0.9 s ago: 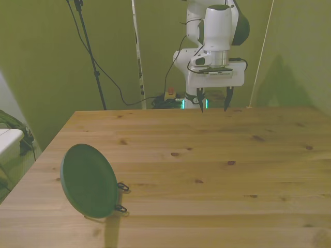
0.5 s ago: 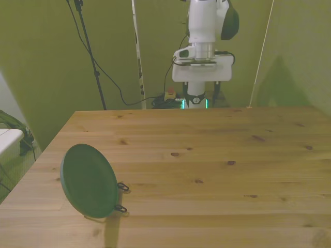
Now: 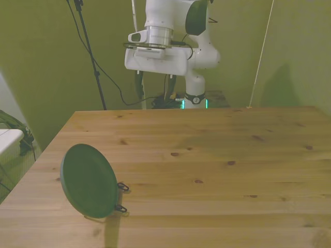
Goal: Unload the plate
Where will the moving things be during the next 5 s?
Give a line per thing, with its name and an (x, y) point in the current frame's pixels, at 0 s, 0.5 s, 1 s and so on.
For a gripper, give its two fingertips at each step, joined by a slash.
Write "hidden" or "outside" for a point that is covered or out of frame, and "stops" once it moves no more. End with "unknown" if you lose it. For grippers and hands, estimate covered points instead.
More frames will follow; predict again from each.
green plate: (89, 181) (89, 181) (89, 181) (89, 181) (89, 181) (89, 181) (89, 181) (89, 181) (89, 181) (92, 181) (95, 175)
gripper: (141, 101)/(164, 104) (127, 103)/(152, 109) (79, 105)/(101, 119) (70, 118)/(91, 135) (74, 131)/(94, 147) (74, 142)/(95, 156) (71, 143)/(91, 157) (73, 145)/(89, 156) (78, 148)/(85, 153) (81, 150)/(82, 151) (80, 147)/(80, 147)

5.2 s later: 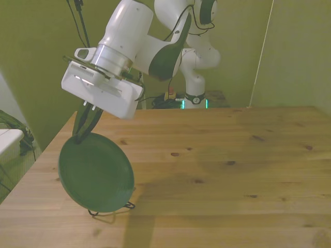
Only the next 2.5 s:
green plate: (96, 173) (169, 154) (191, 152) (200, 154) (192, 155) (190, 159)
gripper: (78, 142)/(78, 142) (131, 122)/(131, 122) (184, 125)/(184, 125) (175, 141)/(175, 141) (165, 146)/(165, 146) (162, 149)/(162, 149)

